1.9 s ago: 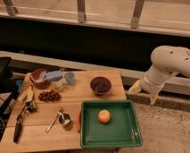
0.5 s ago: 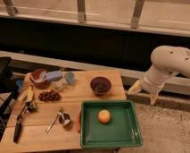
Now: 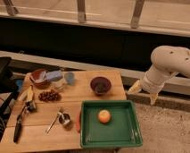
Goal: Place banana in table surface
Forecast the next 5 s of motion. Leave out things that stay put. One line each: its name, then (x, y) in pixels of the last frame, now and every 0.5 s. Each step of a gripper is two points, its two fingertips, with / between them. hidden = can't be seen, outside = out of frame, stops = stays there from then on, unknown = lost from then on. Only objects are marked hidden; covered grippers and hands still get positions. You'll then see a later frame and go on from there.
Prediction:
robot's right gripper: (132, 93)/(153, 103) (126, 92)/(148, 100) (103, 88)/(125, 93) (81, 92)/(103, 92) (82, 92)/(104, 92) (70, 91)/(92, 87) (49, 88)/(70, 81) (35, 86)/(55, 78) (33, 86)/(54, 77) (29, 84)/(48, 75) (28, 85)/(46, 77)

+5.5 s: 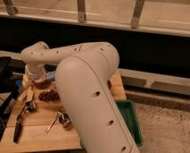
partly peeled yellow banana: (28, 95) (28, 95) (28, 95) (28, 95) (28, 95) (28, 95) (28, 95) (28, 95) (28, 95) (24, 97) (24, 97)
robot's right gripper: (27, 85)/(45, 78) (22, 87)/(39, 79) (21, 92)/(38, 84) (18, 95)/(34, 87) (19, 95)/(35, 89) (20, 93)/(36, 87) (19, 94)/(34, 88) (20, 97)/(35, 90) (20, 99)/(36, 93) (23, 100)/(31, 97) (26, 99)/(28, 98)

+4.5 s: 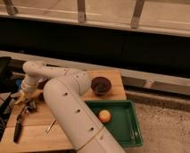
partly peeled yellow banana: (24, 97) (24, 97) (24, 96) (24, 96) (24, 96) (24, 96) (24, 96) (21, 100) (22, 99) (26, 96) (37, 94)
robot's right gripper: (23, 100)/(31, 97) (26, 99)/(28, 98) (23, 96)/(32, 92) (18, 94)/(35, 86) (15, 92)/(32, 84) (13, 93)/(29, 85) (13, 97)/(28, 89) (17, 96)/(25, 92) (22, 95)/(23, 94) (25, 89)/(26, 89) (37, 88)/(38, 88)

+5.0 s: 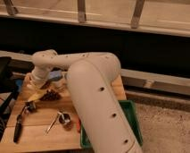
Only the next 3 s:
partly peeled yellow banana: (37, 94) (52, 98) (52, 99) (67, 95) (75, 94) (72, 95) (70, 95)
robot's right gripper: (37, 88)/(38, 88) (52, 91)/(53, 91) (53, 91)/(54, 91) (69, 88)/(70, 88) (77, 88)/(80, 88) (70, 89)/(83, 90) (67, 90)/(82, 90)

